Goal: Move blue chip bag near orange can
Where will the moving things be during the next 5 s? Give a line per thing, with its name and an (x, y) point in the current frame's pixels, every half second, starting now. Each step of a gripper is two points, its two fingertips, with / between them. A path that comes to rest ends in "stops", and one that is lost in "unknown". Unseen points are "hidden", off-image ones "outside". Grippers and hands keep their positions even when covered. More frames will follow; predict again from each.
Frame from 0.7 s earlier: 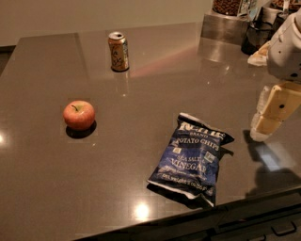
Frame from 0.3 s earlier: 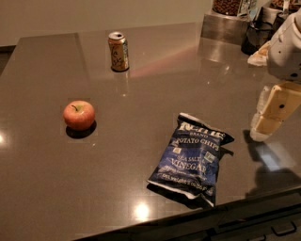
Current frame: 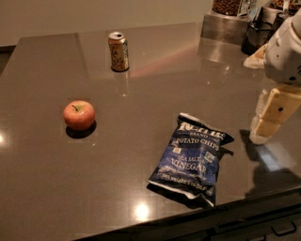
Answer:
blue chip bag: (191, 159) (191, 159) (191, 159) (191, 159) (191, 159) (190, 156) (190, 140) (190, 118) (184, 92) (178, 73) (168, 70)
robot gripper: (255, 141)/(245, 64) (249, 148)/(229, 75) (241, 158)/(213, 88) (231, 169)/(199, 102) (218, 171)/(190, 110) (203, 166)/(184, 122) (197, 141)/(187, 119) (193, 113)/(188, 102) (187, 87)/(184, 79) (182, 69)/(180, 63) (173, 66)/(172, 60)

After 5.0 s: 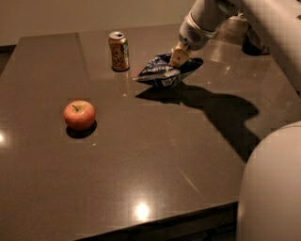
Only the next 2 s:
blue chip bag: (168, 70) (158, 66) (150, 65) (145, 67) (144, 73)
robot gripper: (173, 66)/(172, 60) (162, 63)/(162, 57) (154, 62)/(154, 57) (147, 65)/(151, 56) (139, 70)/(152, 55)

